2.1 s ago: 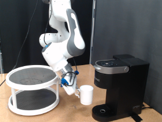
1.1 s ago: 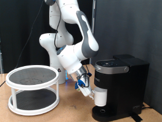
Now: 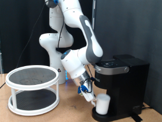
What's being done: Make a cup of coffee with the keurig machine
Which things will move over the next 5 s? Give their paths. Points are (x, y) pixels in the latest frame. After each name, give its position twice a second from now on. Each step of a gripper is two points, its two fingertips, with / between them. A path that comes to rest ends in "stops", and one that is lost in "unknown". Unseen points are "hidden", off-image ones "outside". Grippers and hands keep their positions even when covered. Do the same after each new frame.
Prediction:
gripper: (95, 98)/(95, 98) (94, 96)/(95, 99) (86, 89)/(88, 95) (85, 84)/(88, 90) (86, 72)/(89, 77) (87, 65)/(90, 69) (91, 53)/(95, 55) (91, 47)/(99, 45) (87, 50)/(96, 49) (84, 47)/(95, 46) (87, 43)/(98, 42)

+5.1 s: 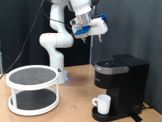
gripper: (88, 43)/(99, 42) (89, 42)/(99, 41) (89, 46)/(98, 46) (91, 46)/(101, 46) (97, 48)/(108, 47) (101, 45)/(113, 46) (104, 46)/(117, 47) (101, 52)/(110, 53) (103, 58)/(104, 58) (105, 63)/(105, 63) (107, 63)/(107, 63)

